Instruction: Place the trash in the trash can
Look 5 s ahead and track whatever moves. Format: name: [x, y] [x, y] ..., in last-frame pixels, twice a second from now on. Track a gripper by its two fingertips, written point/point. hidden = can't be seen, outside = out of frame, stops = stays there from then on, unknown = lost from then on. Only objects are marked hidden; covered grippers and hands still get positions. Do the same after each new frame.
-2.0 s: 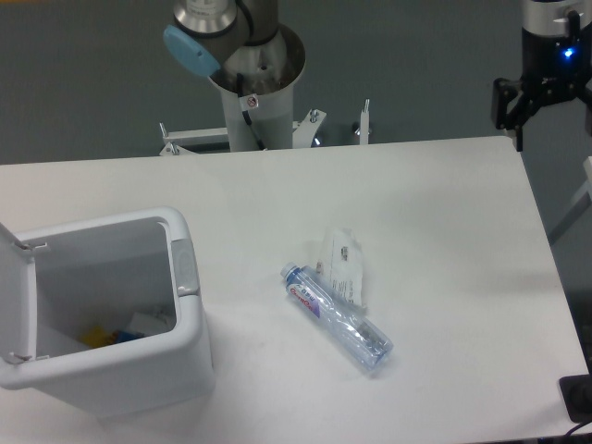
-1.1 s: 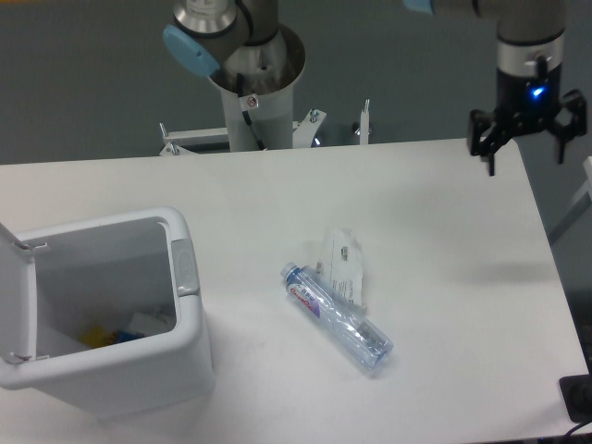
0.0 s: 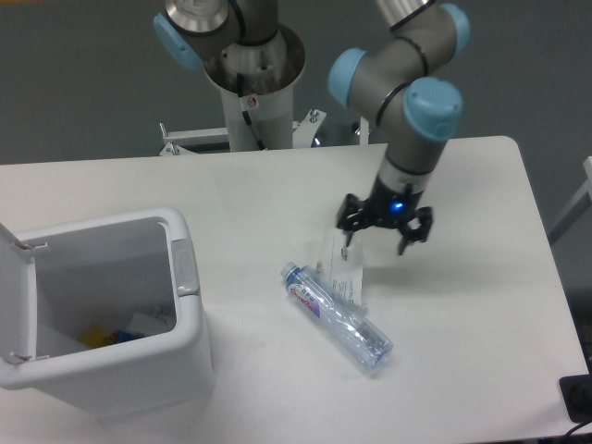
white plastic wrapper: [341, 268] [341, 268] [341, 268] [339, 271] [390, 254] [394, 226] [248, 220] [145, 273] [146, 318] [145, 325] [145, 325]
gripper: [394, 252]/[346, 244] [360, 265]/[316, 255] [366, 261]/[324, 253] [347, 259]/[347, 259] [379, 238]/[379, 238] [419, 210]/[419, 210] [254, 188]/[254, 188] [95, 223]/[93, 222] [157, 271]/[79, 237] [354, 293]/[289, 290] [411, 311]/[365, 334]

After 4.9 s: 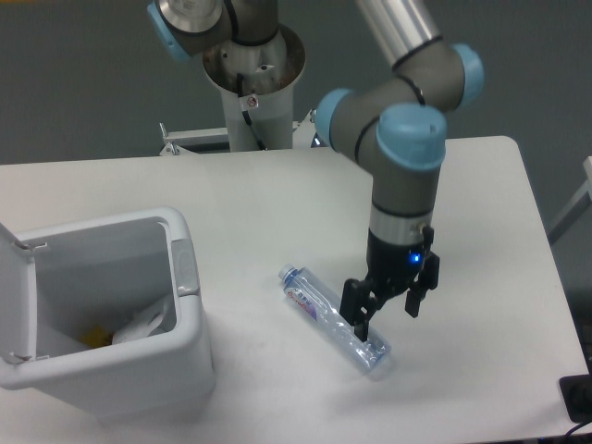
clear plastic bottle: [336, 319] [336, 319] [336, 319] [337, 316] [348, 302] [350, 302] [361, 303] [333, 290] [305, 277] [155, 294] [129, 298]
gripper: [412, 310]/[365, 332] [403, 324]/[362, 348] [399, 331]/[359, 355] [391, 337]/[351, 361] [387, 342]/[360, 359] [390, 343]/[363, 359] [410, 347]/[381, 364] [469, 344]/[433, 365] [383, 305]/[326, 314] [193, 331]/[123, 330] [124, 358]/[43, 352]

